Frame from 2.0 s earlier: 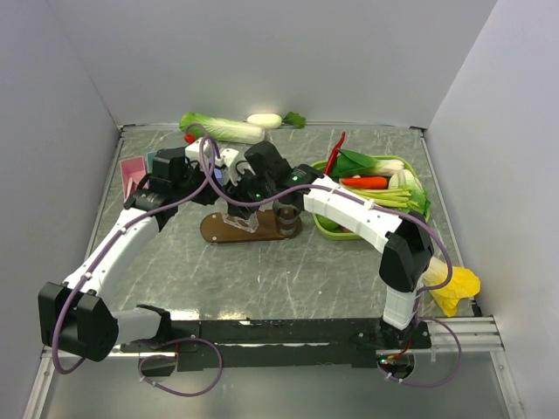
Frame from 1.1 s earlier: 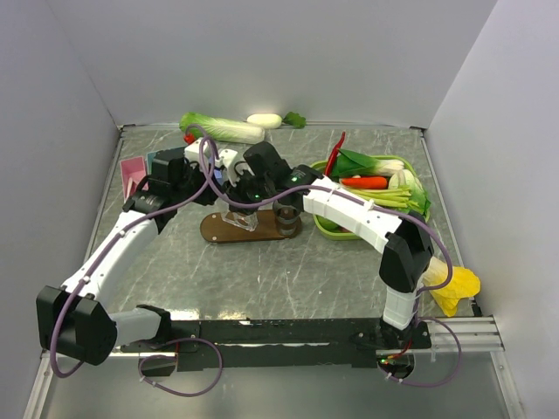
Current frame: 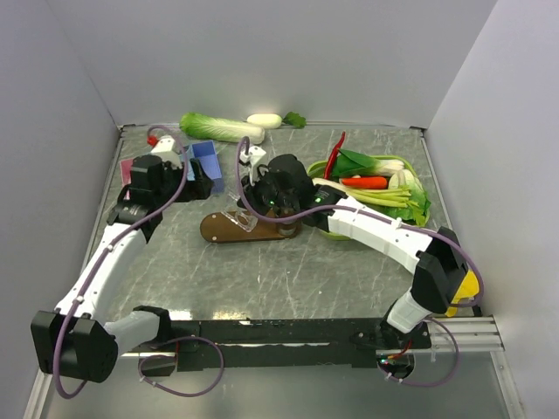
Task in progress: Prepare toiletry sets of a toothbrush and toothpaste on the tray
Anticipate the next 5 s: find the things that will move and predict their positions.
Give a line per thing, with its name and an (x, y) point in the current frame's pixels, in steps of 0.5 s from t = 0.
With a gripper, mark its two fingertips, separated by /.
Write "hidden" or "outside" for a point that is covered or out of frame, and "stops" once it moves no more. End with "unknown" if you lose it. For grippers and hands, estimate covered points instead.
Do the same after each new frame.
clear acrylic toothbrush holder: (242, 207) (245, 203) (254, 200) (256, 202) (256, 203) (255, 203) (251, 211) (246, 217) stops
robot's left gripper: (186, 183)/(213, 182) (195, 190)/(215, 184) (225, 209)/(238, 204) (241, 210)/(245, 212) (247, 212)/(247, 213) (247, 212)/(247, 212) (247, 219)/(247, 219) (247, 223)/(247, 223) stops
robot's right gripper: (238, 203)/(238, 203) (249, 198)/(249, 198) (256, 194)/(256, 194) (263, 189)/(263, 189) (264, 189)/(264, 189) (265, 189)/(265, 189) (272, 199)/(286, 194) (257, 214)/(269, 209) (252, 223)/(261, 219) (252, 224)/(261, 220) (251, 221)/(256, 219)

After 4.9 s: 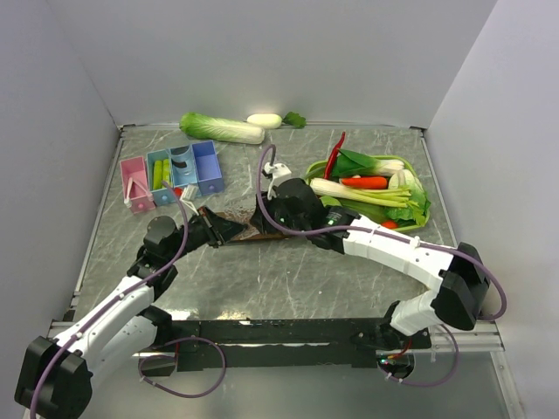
robot's left gripper: (248, 225)/(248, 225) (245, 226)/(247, 225) (221, 221)/(242, 218) (178, 199)/(204, 190) (170, 195)/(198, 188) stops

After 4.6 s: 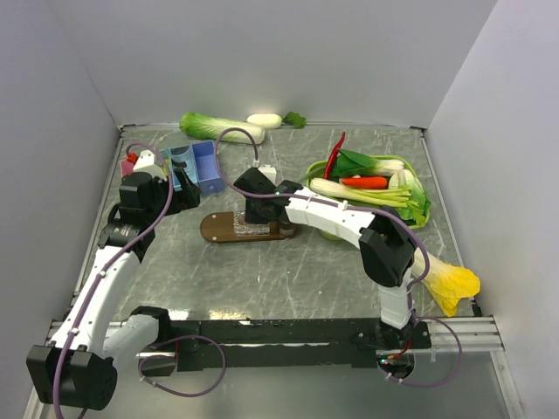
robot's left gripper: (171, 196)/(199, 189) (171, 196)/(199, 190) (172, 196)/(200, 190) (172, 196)/(200, 190) (172, 196)/(200, 190) (172, 196)/(200, 190) (172, 196)/(200, 190) (165, 194)/(194, 190) (153, 174)/(182, 165) (147, 153)/(164, 145) (160, 156)/(170, 152)
robot's right gripper: (252, 220)/(253, 220) (250, 219)/(252, 219) (248, 218)/(253, 219) (245, 219)/(256, 219) (245, 219)/(257, 220) (245, 216)/(257, 217) (245, 213)/(257, 213) (254, 203)/(264, 203) (306, 181)/(315, 181) (315, 197)/(324, 196) (311, 201)/(320, 200)

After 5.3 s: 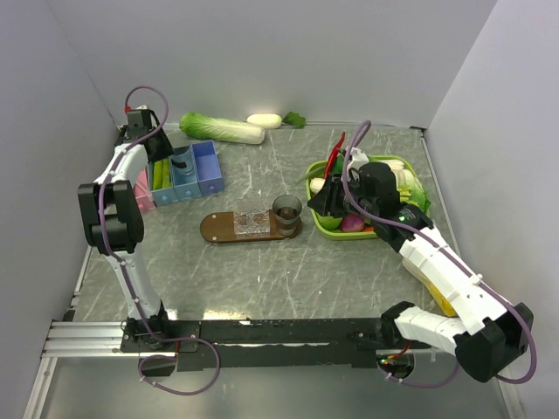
clear plastic cup: (182, 161) (182, 161) (180, 157) (178, 156) (178, 169) (183, 199) (183, 200) (186, 199) (191, 201) (195, 204) (203, 218)
robot's left gripper: (163, 157)/(172, 153) (168, 154)/(169, 153) (169, 154)/(169, 154) (161, 143)/(161, 143) (160, 161)/(160, 161) (168, 200)/(168, 200) (167, 198)/(167, 198) (169, 198)/(169, 198) (178, 199)/(178, 199) (185, 198)/(187, 197) (185, 196)/(201, 191)
robot's right gripper: (309, 202)/(317, 201) (306, 204)/(315, 203) (306, 206)/(314, 205) (306, 206)/(314, 206) (310, 206)/(319, 206) (245, 191)/(255, 189) (206, 195)/(218, 193) (195, 197)/(207, 196) (197, 198)/(205, 197) (209, 199)/(209, 199) (214, 216)/(214, 216)

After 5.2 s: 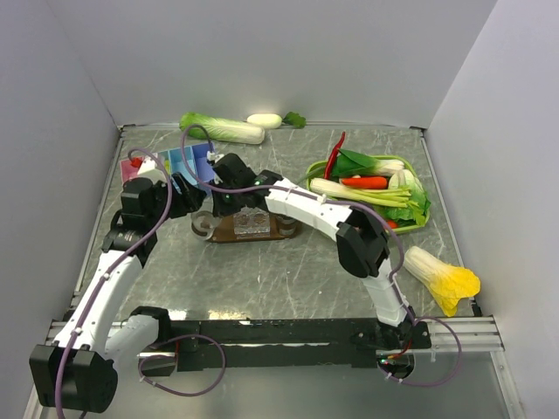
clear plastic cup: (205, 223) (211, 222) (218, 230) (221, 228) (221, 226) (219, 224) (211, 222) (202, 220) (199, 220) stops
robot's left gripper: (188, 196)/(204, 192) (199, 199)/(217, 200) (206, 205)/(220, 206) (214, 209)/(224, 211) (220, 209)/(222, 210) (214, 208)/(214, 208) (199, 205)/(199, 205) (188, 208)/(189, 208) (185, 208)/(185, 208) stops
robot's right gripper: (215, 214)/(215, 214) (219, 209)/(219, 209) (228, 219)/(228, 219) (229, 215)/(229, 215) (231, 213)/(231, 213) (224, 211)/(225, 209) (217, 203)/(228, 196) (215, 203)/(226, 200) (206, 208)/(216, 204) (197, 214)/(206, 211) (199, 213)/(209, 209)

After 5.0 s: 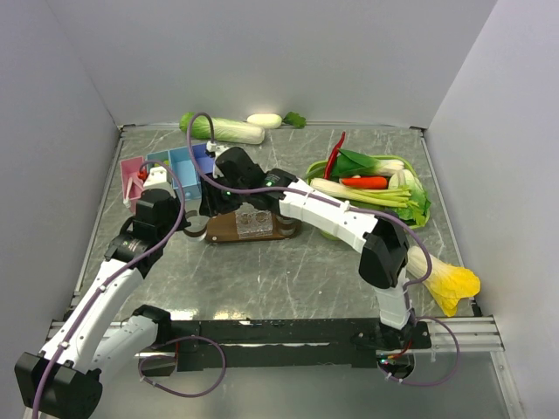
clear plastic cup: (196, 220) (196, 220) (198, 218) (212, 224) (217, 226) (221, 229) (221, 229) (222, 229) (216, 226) (213, 224) (213, 220)
robot's left gripper: (182, 210)/(182, 210) (182, 209)/(182, 209) (186, 207)/(186, 207) (192, 199)/(212, 200) (202, 202)/(221, 206) (207, 214)/(221, 215) (214, 214)/(220, 215) (215, 216)/(216, 216) (203, 218)/(204, 218) (200, 215)/(201, 215) (199, 208)/(200, 208)
robot's right gripper: (201, 212)/(211, 209) (201, 212)/(211, 209) (208, 211)/(208, 211) (223, 217)/(223, 217) (224, 216)/(224, 216) (228, 217)/(228, 217) (228, 214)/(228, 214) (226, 213)/(226, 212) (232, 199)/(241, 191) (279, 199)/(290, 193) (308, 202)/(324, 193)

